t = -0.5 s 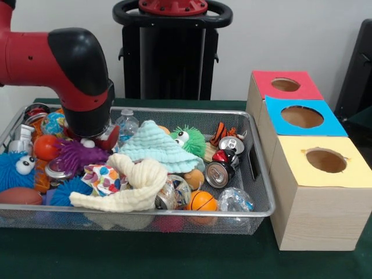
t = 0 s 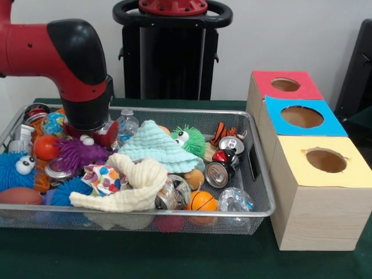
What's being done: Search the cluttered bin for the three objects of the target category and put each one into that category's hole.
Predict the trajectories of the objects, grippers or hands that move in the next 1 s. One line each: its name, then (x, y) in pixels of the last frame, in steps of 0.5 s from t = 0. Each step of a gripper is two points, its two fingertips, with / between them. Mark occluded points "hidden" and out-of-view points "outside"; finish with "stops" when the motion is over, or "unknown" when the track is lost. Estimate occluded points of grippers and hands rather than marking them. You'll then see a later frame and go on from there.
purple spiky toy: (82, 155) (83, 155) (76, 163)
gripper: (106, 164)/(90, 159) (105, 159)/(88, 155) (104, 153)/(86, 148)

